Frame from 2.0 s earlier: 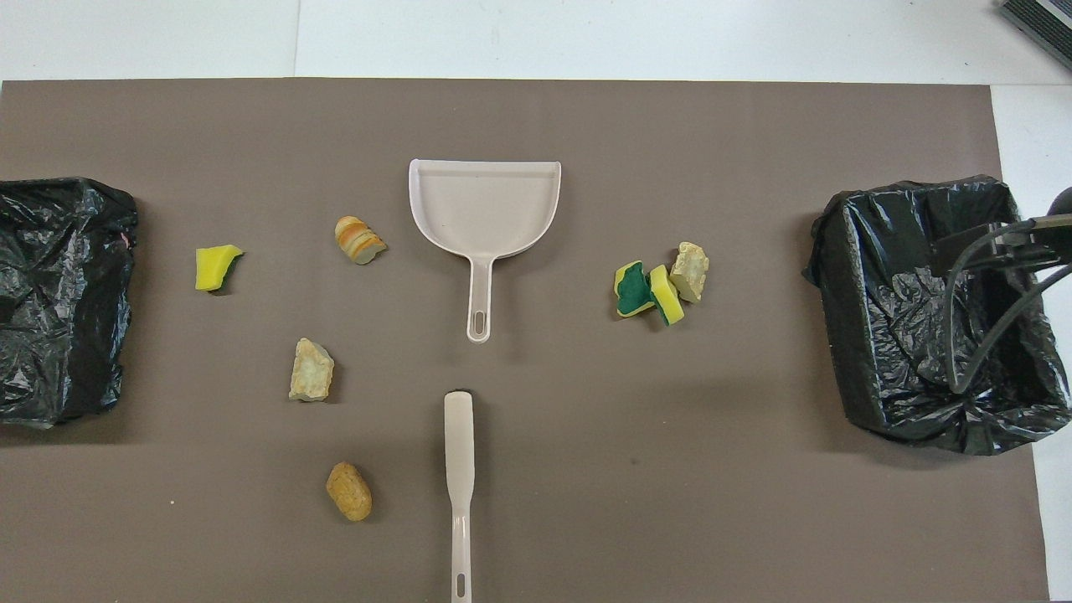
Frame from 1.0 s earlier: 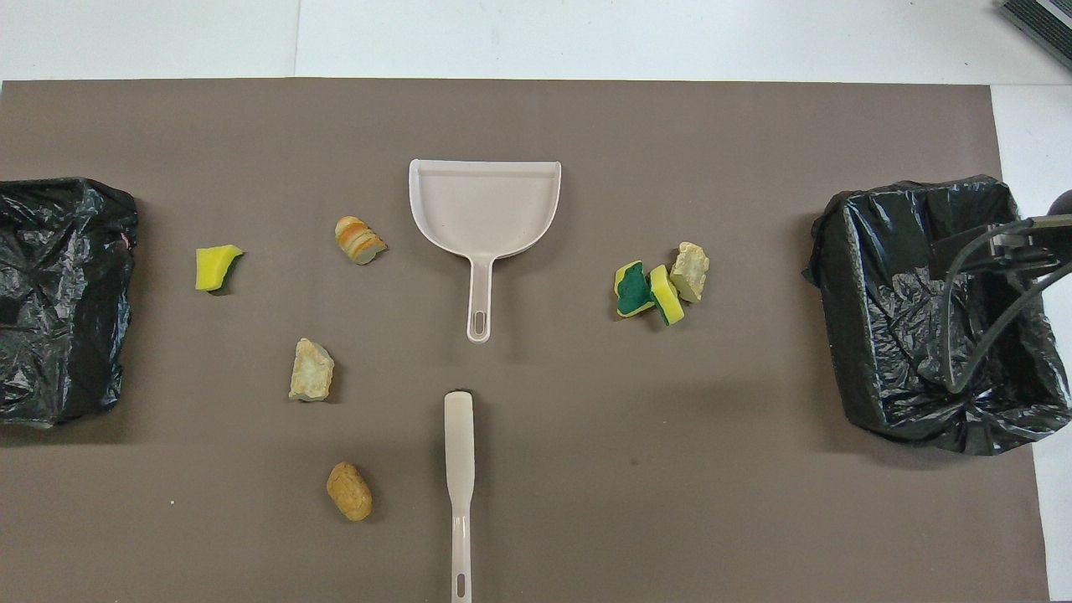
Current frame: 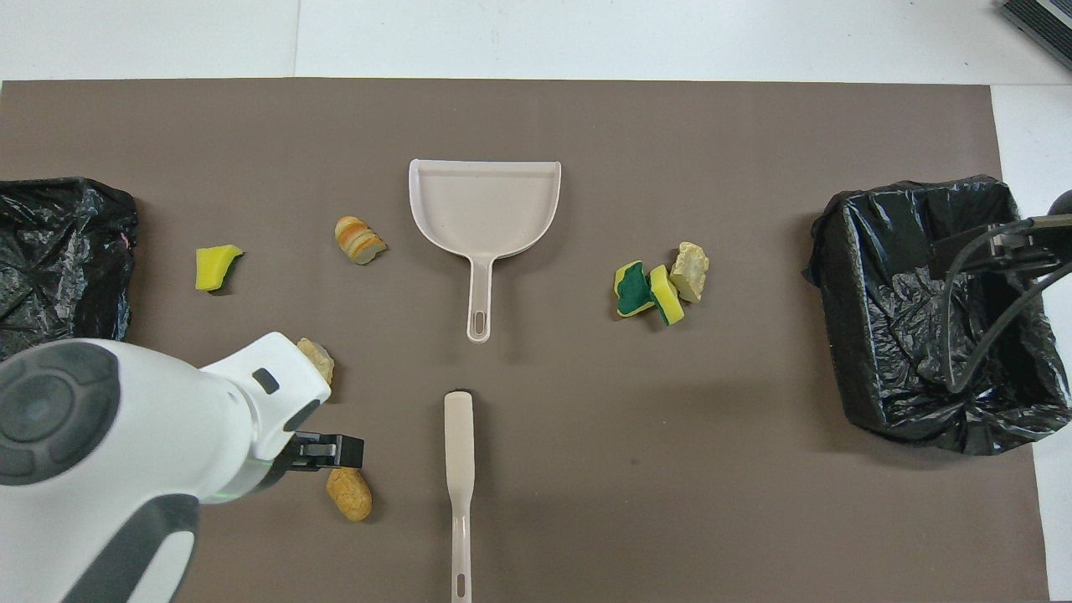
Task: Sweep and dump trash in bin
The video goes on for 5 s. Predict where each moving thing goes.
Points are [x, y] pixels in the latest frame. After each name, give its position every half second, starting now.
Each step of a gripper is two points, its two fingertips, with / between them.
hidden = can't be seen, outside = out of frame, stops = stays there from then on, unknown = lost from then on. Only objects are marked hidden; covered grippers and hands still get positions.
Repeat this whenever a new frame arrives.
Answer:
beige dustpan: [484, 221] [484, 221] [484, 221] [484, 221] [484, 221] [484, 221] [484, 221] [484, 221] [484, 221] [484, 221] [489, 200]
beige hand brush: [459, 494] [459, 494] [459, 494] [459, 494] [425, 499] [353, 540] [340, 554] [348, 530] [336, 474] [311, 408] [259, 328]
pale bread chunk: [310, 370] [310, 370] [310, 370] [310, 370] [310, 370] [310, 370] [310, 370] [310, 370] [309, 358] [308, 333] [311, 314]
golden brown nugget: [348, 491] [348, 491] [348, 491] [348, 491] [348, 491] [348, 491] [348, 491] [348, 491] hidden hidden [312, 368]
robot's left gripper: [342, 454]/[258, 454] [424, 512]/[349, 509] [482, 535]/[419, 535] [472, 534]/[428, 534] [434, 539]/[415, 540] [369, 592]/[348, 599] [377, 594]/outside [400, 544]/[390, 563] [379, 464]/[373, 482] [341, 364]/[335, 382] [305, 319]/[294, 335]
robot's right gripper: [1025, 267]/[936, 268] [1022, 266]/[933, 268] [1018, 268]/[929, 271] [1016, 272]/[927, 275] [973, 270]/[886, 278] [793, 259]/[717, 263] [630, 275]/[561, 274] [535, 290]/[469, 280] [508, 298]/[456, 293] [505, 309]/[462, 307] [510, 288]/[489, 288]

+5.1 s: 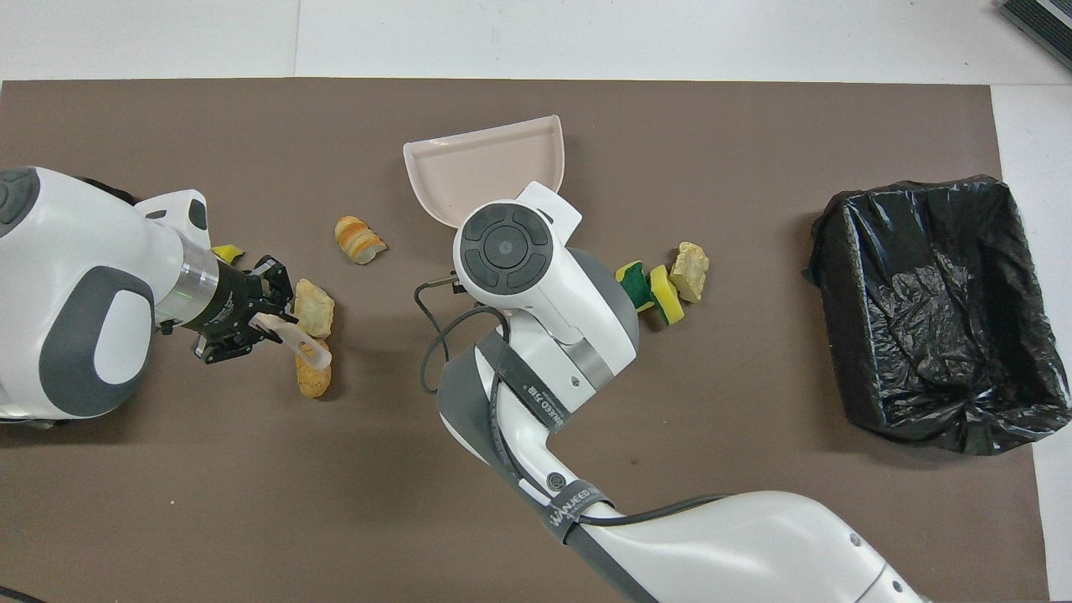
beige dustpan: [491, 193] [489, 199] [538, 275] [526, 293] [524, 293] [493, 298] [482, 301] [476, 303] [477, 302] stops
beige hand brush: [243, 307] [218, 288] [152, 306] [167, 331] [176, 338] [314, 376] [305, 421] [314, 468] [352, 486] [352, 442] [346, 397]
yellow sponge wedge: [216, 266] [216, 266] [216, 266] [221, 268] [228, 270] [353, 303] [325, 336] [311, 367] [330, 380] [333, 362] [341, 336]
pale bread chunk: [312, 310] [312, 310] [312, 310] [312, 310] [312, 310] [372, 337] [373, 334] stops
golden brown nugget: [312, 368] [312, 368] [312, 368] [312, 368] [312, 368] [349, 394] [362, 419] [369, 433] [373, 421] [379, 406] [380, 393]
robot's left gripper: [288, 316]/[277, 332] [211, 335]/[192, 342] [149, 343]/[130, 345] [158, 368]/[140, 367] [236, 394]/[218, 392] [327, 412]/[309, 412] [311, 441]/[292, 449] [329, 493]/[311, 504] [397, 509]/[382, 522] [381, 430]/[370, 445] [377, 412]/[363, 425]
robot's right gripper: [518, 278]/[496, 280] [585, 279]/[567, 293] [640, 268]/[637, 290] [622, 265]/[623, 287] [618, 264]/[620, 285] [595, 269]/[597, 290] [575, 280]/[577, 301] [577, 281]/[578, 302] [577, 282]/[579, 303] [586, 277]/[587, 298] [588, 277]/[590, 298]

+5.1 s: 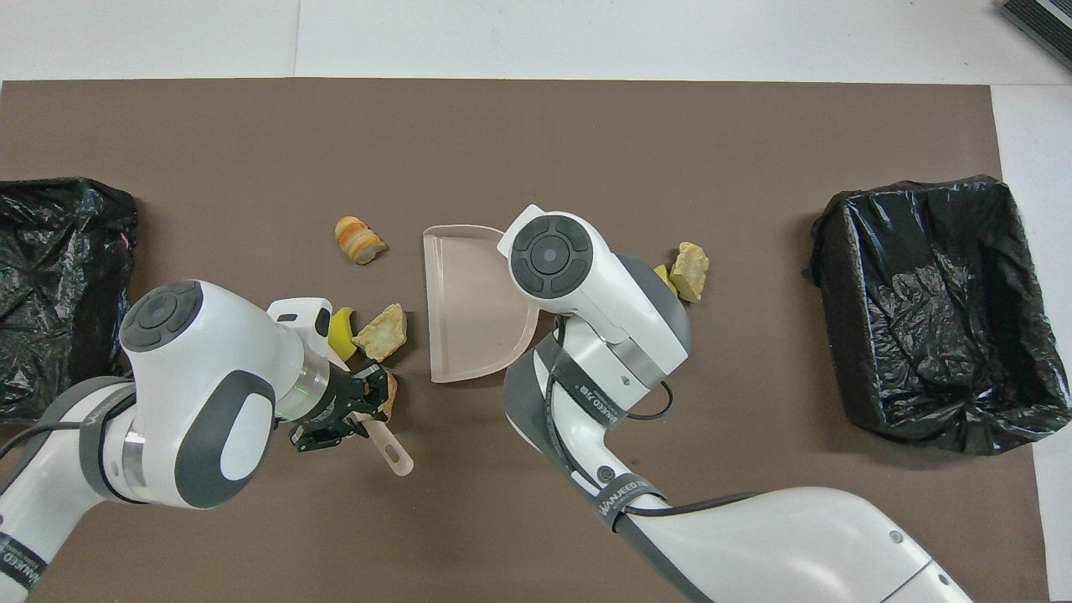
beige dustpan: [486, 301] [482, 316] [482, 317] [482, 317] [482, 317] [483, 317] [488, 315] [499, 312] [508, 310] stops
beige hand brush: [345, 392] [314, 420] [343, 466] [377, 434] [420, 410] [414, 381] [341, 328] [272, 273] [270, 250] [320, 257] [360, 292]
yellow sponge wedge: [342, 333] [322, 342] [331, 371] [372, 328] [425, 286] [451, 266] [456, 264] [468, 260] [479, 258] stops
striped croissant piece: [358, 240] [358, 240] [358, 240] [358, 240] [358, 240] [358, 240] [358, 240] [358, 240] [358, 240] [364, 243] [404, 270]
pale bread chunk: [380, 333] [384, 333] [384, 333] [411, 326] [462, 312] [486, 305] [491, 303] [496, 301] hidden hidden hidden
golden brown nugget: [380, 392] [377, 397] [377, 397] [400, 387] [442, 368] [463, 358] [467, 355] [476, 351] [483, 348] stops
robot's left gripper: [374, 416]/[359, 428] [344, 436]/[326, 449] [370, 491]/[353, 502] [390, 447]/[374, 458] [443, 430]/[425, 436] [439, 418]/[421, 423] [355, 374]/[336, 377] [255, 297]/[236, 298] [283, 274]/[265, 273] [345, 314]/[329, 310] [420, 385]/[404, 378]
robot's right gripper: [587, 279]/[589, 300] [583, 287]/[586, 308] [584, 288]/[587, 308] [584, 288]/[587, 309] [585, 288]/[588, 309] [585, 288]/[588, 309] [590, 285]/[592, 306] [608, 289]/[609, 311] stops

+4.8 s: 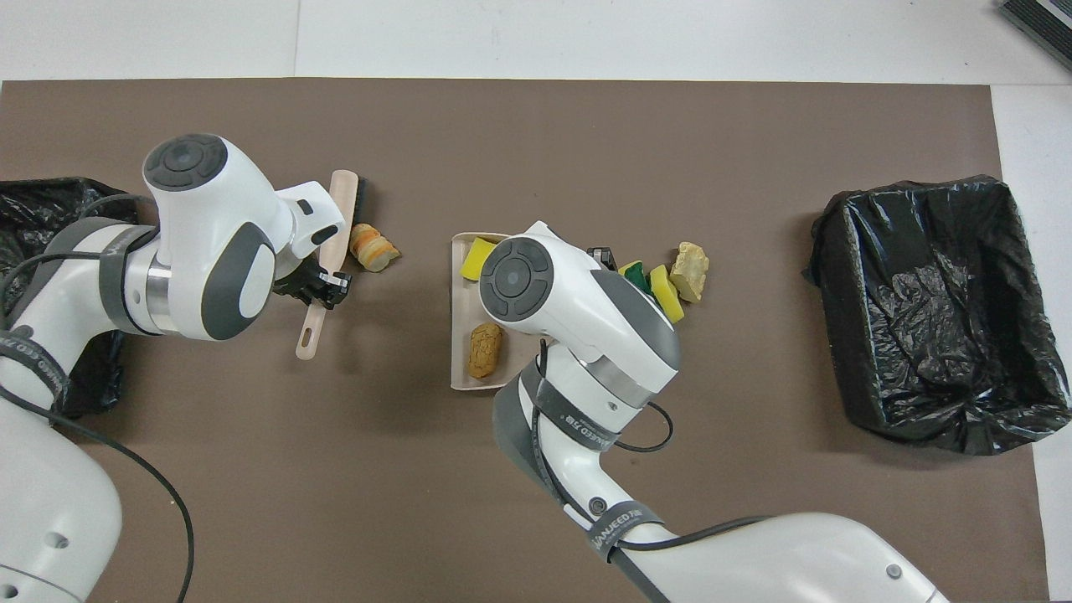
beige dustpan: [509, 310] [506, 307] [511, 304] [528, 296] [656, 265] [866, 234] [1014, 259] [1053, 284] [1069, 296] [1012, 284] [892, 239]
beige hand brush: [328, 263] [428, 354] [416, 367] [407, 390] [441, 459] [481, 518] [484, 536] stops
yellow sponge wedge: [481, 258] [496, 266] [496, 259] [508, 245] [632, 214] [834, 182] [972, 209] [968, 246] [947, 283] [950, 297] [950, 295]
striped croissant piece: [372, 248] [473, 316] [476, 314] [486, 307] [609, 278] [806, 248] [945, 274] [928, 296] [889, 298] [889, 295] hidden
pale bread chunk: hidden [521, 298] [526, 294] [543, 285] [671, 257] [875, 230] [1017, 255] [987, 299] [942, 337] stops
golden brown nugget: [484, 348] [491, 355] [497, 352] [516, 346] [639, 323] [834, 296] [971, 321] [940, 347] [891, 361] stops
robot's left gripper: [398, 366]/[383, 360] [422, 390]/[406, 385] [420, 380]/[402, 379] [407, 422]/[389, 422] [441, 498]/[422, 498] [500, 564]/[481, 567] [497, 579]/[479, 583] [498, 580]/[477, 583] [517, 528]/[454, 541] [446, 433]/[375, 446] [333, 366]/[250, 373]
robot's right gripper: [614, 291]/[614, 312] [612, 288]/[613, 309] [617, 279]/[619, 299] [634, 264]/[637, 286] [767, 237]/[770, 262] [1021, 216]/[1021, 243] outside outside outside outside [1032, 238]/[1023, 264]

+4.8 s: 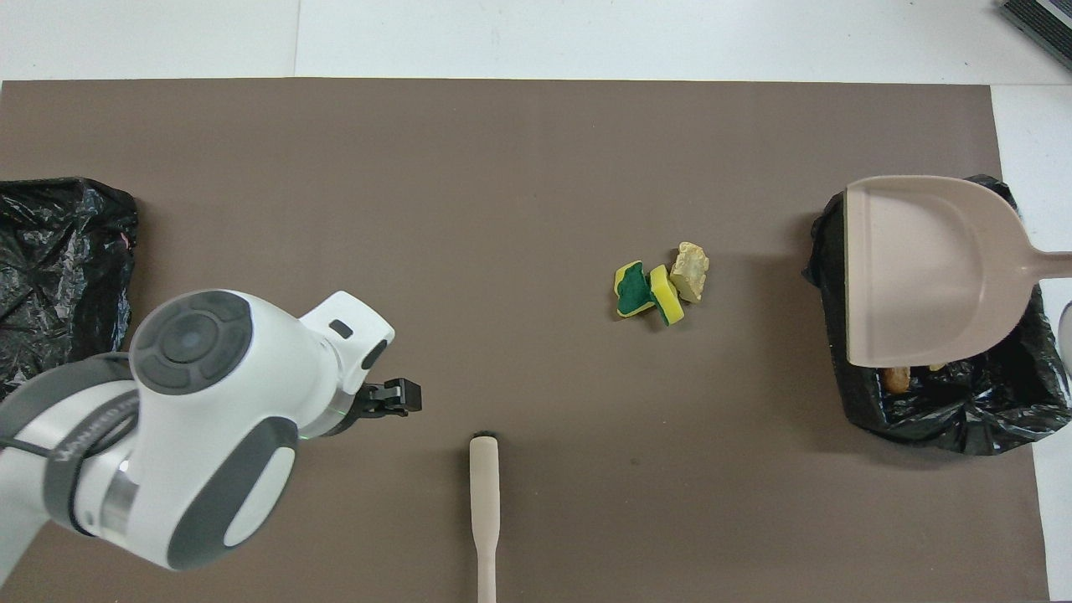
beige dustpan: [950, 270] [825, 203] [730, 167] [657, 185] [554, 216] [478, 234] stops
robot's left gripper: [383, 392]/[307, 403] [256, 349]/[164, 353] [89, 336]/outside [89, 300]/outside [88, 300]/outside [88, 301]/outside [88, 302]/outside [87, 304]/outside [117, 261]/[10, 251] [308, 232]/[222, 213] [423, 249]/[349, 236]
robot's right gripper: outside [938, 249]/[921, 271] [765, 282]/[743, 291] [594, 333]/[571, 337] [488, 339]/[467, 339] [481, 324]/[444, 322] [506, 342]/[441, 338] [528, 417]/[460, 419] [527, 531]/[459, 536] [523, 582]/[467, 586] [513, 589]/[467, 592]

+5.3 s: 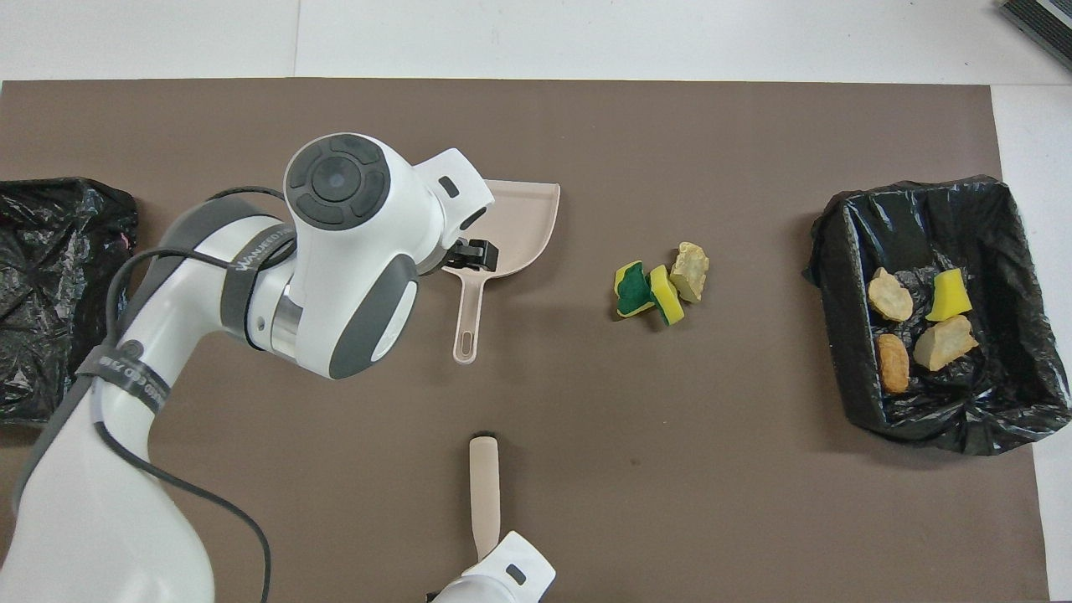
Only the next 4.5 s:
beige dustpan: [481, 236] [481, 236] [481, 236] [481, 236] [481, 236] [474, 235] [454, 242] [459, 269] [469, 306] [474, 322]
beige hand brush: [484, 536] [519, 509] [603, 444] [692, 383] [771, 326] [765, 311] [720, 313] [682, 331] [697, 337] [679, 350]
green-topped sponge piece: [633, 288] [633, 288] [633, 288] [633, 288] [633, 288] [633, 288] [625, 291] [593, 302] [588, 303] [576, 308]
yellow sponge strip: [665, 295] [665, 295] [665, 295] [665, 295] [665, 295] [665, 295] [655, 297] [624, 307] [621, 308] [606, 314]
small pale bread chunk: [688, 271] [688, 271] [688, 271] [688, 271] [688, 271] [688, 272] [678, 276] [646, 287] [655, 293] [637, 302]
robot's left gripper: [473, 259]/[405, 250] [498, 293]/[436, 285] [493, 299]/[437, 293] [487, 299]/[443, 295] [477, 301]/[454, 299] [457, 291]/[436, 287] [397, 297]/[380, 284] [388, 307]/[377, 289] [391, 346]/[383, 326] [394, 355]/[387, 335]
robot's right gripper: [501, 592]/[477, 593] [507, 566]/[489, 566] [603, 496]/[584, 495] [741, 412]/[723, 414] [799, 357]/[780, 361] [772, 340]/[756, 346] [743, 348]/[727, 353] [696, 368]/[679, 372] [721, 370]/[704, 372] [703, 384]/[687, 386]

